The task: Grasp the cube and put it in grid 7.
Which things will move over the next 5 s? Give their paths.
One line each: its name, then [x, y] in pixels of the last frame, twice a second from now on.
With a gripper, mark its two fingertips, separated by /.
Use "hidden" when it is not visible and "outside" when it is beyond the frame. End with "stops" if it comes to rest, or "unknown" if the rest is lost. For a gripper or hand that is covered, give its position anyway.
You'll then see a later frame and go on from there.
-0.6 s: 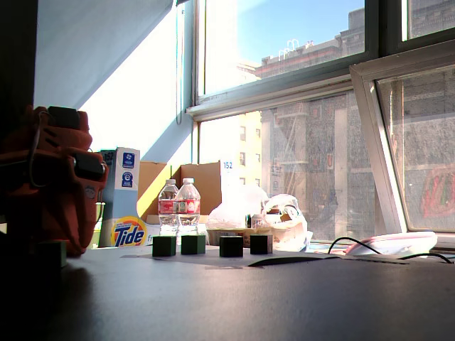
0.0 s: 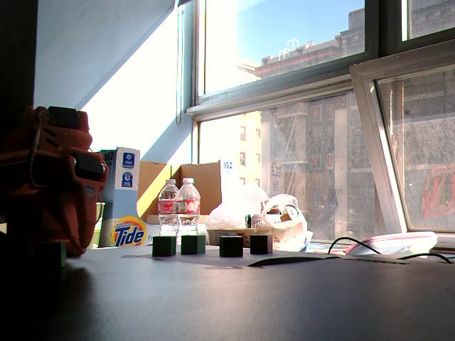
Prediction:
dark green cube: [50, 254] [50, 254] [50, 254] [50, 254] [50, 254] [50, 254] [50, 254] [50, 253] [84, 231] [171, 181] [244, 151]
red robot gripper: [76, 255]/[83, 251] [76, 255]/[83, 251] [76, 255]/[83, 251] [76, 255]/[83, 251] [76, 208]/[82, 201] [51, 213]/[55, 201] [45, 246]/[37, 242] [47, 257]/[38, 257] [84, 238]/[83, 234] [168, 190]/[172, 177] [237, 163]/[246, 142]

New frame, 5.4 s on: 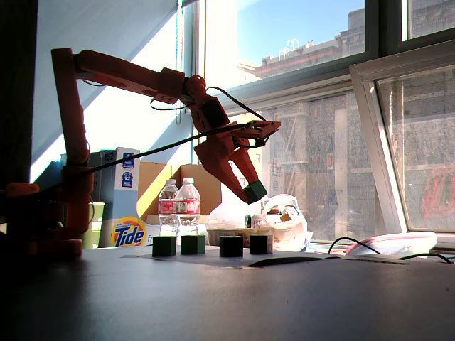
dark green cube: [255, 192] [242, 220] [232, 237] [234, 242] stops
red robot gripper: [247, 202]/[255, 183] [233, 228]/[246, 212] [219, 242]/[239, 232] [220, 244]/[242, 238] [249, 208]/[276, 199] [221, 118]/[232, 110] [160, 75]/[164, 71] [110, 93]/[113, 92] [94, 131]/[98, 130] [96, 168]/[100, 166] [97, 205]/[102, 202]

